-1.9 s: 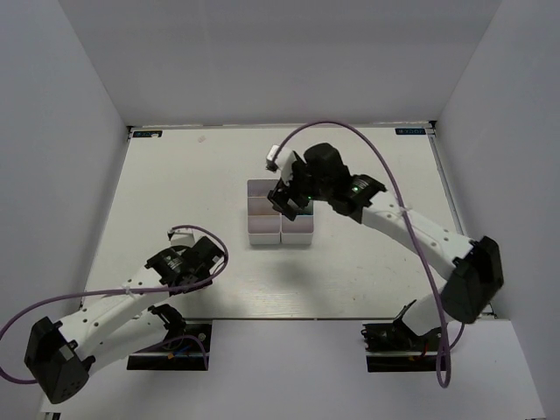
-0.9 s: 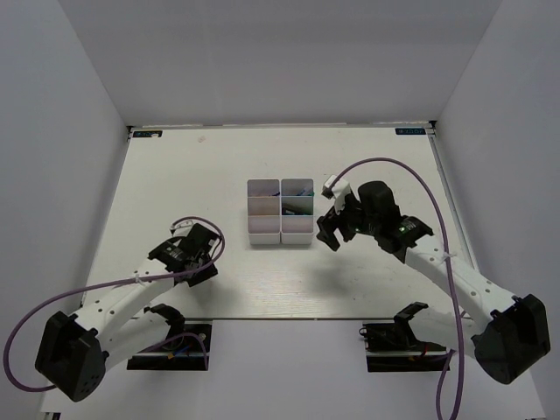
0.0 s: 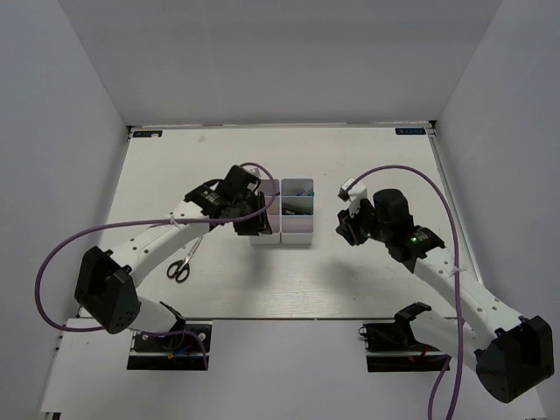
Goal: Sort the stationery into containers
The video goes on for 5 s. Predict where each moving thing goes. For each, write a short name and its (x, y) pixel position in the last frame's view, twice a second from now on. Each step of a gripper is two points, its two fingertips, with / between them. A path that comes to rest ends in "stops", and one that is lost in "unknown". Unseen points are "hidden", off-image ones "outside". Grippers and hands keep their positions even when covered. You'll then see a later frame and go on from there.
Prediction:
pink eraser: hidden (281, 207) (277, 208) (276, 203) (269, 213) (259, 219) (260, 222) (262, 222) (263, 221) (263, 220) hidden
robot's left gripper: (262, 234)/(271, 232) (282, 221)/(289, 216) (286, 217)/(290, 210) (286, 213)/(288, 206) (279, 222)/(280, 215) (269, 228)/(271, 220) (270, 231)/(272, 224) (272, 231)/(273, 223) (273, 230)/(275, 221) stops

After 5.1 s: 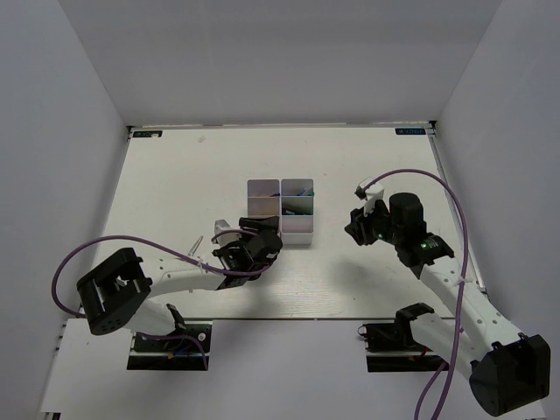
black-handled scissors: (185, 261) (185, 261) (185, 261) (185, 261) (185, 261) (185, 261) (184, 261) (182, 260) (222, 208) (270, 213) (284, 209)
robot's left gripper: (273, 232)/(276, 217) (276, 224)/(276, 224) (178, 258)/(184, 254) (189, 281)/(195, 279) (184, 279)/(192, 278) (181, 274)/(189, 272) (184, 271)/(189, 270) (185, 268)/(185, 268) (225, 225)/(225, 225) (263, 220)/(263, 220) (277, 217)/(277, 217)
robot's right gripper: (346, 227)/(354, 221) (349, 226)/(350, 225) (347, 230)/(347, 230) (348, 230)/(348, 230) (348, 230)/(348, 230) (348, 230)/(348, 230) (349, 230)/(349, 230) (349, 230)/(349, 229) (344, 233)/(354, 225) (368, 215)/(376, 211) (381, 209)/(390, 206)

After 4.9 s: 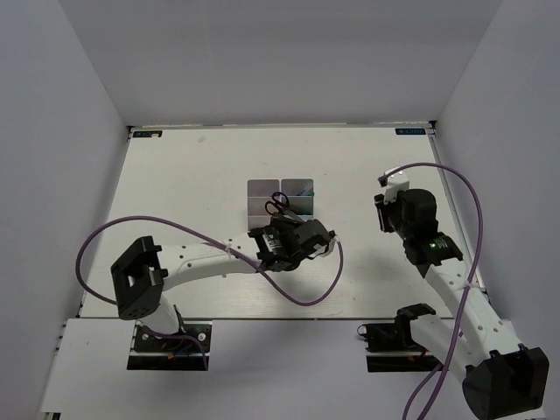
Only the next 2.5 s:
black-handled scissors: (283, 210) (284, 207) (280, 206) (282, 213) (283, 224) (283, 225)
robot's left gripper: (276, 215)/(276, 215) (278, 213)/(278, 213) (272, 207)/(272, 207) (276, 215)/(275, 216) (279, 214)/(278, 221) (230, 210)/(257, 232)
robot's right gripper: (379, 210)/(388, 207) (383, 208)/(392, 206) (384, 208)/(392, 206) (384, 209)/(393, 206) (381, 209)/(395, 205) (367, 213)/(394, 206)

